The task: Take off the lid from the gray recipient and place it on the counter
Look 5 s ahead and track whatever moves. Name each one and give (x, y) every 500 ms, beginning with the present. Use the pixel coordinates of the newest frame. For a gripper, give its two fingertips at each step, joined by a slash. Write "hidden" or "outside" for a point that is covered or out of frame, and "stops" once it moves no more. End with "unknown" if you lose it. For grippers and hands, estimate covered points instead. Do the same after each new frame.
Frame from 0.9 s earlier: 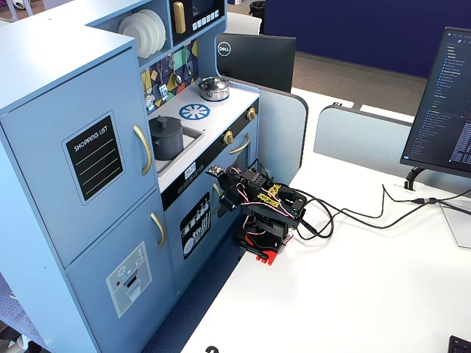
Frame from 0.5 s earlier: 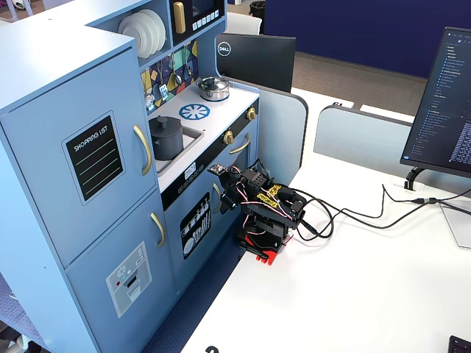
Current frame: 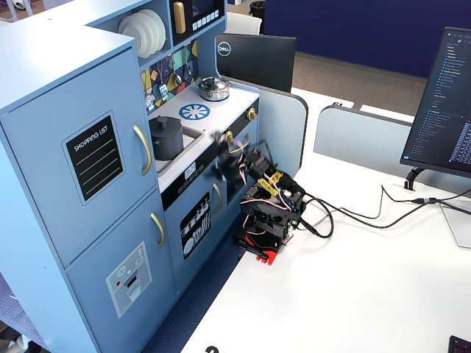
gray pot lid: (165, 126) (165, 126) (165, 126) (165, 126) (164, 124) (172, 112) (201, 100) (210, 110) (207, 118) stops
black robot gripper: (215, 175)/(215, 169) (179, 129)/(191, 121) (170, 129)/(179, 121) (161, 129)/(167, 121) (155, 126)/(159, 119) (165, 112)/(169, 107) (195, 97)/(200, 94) (205, 108)/(211, 104) (200, 115)/(211, 110) (203, 138)/(214, 133) (210, 176)/(216, 173)

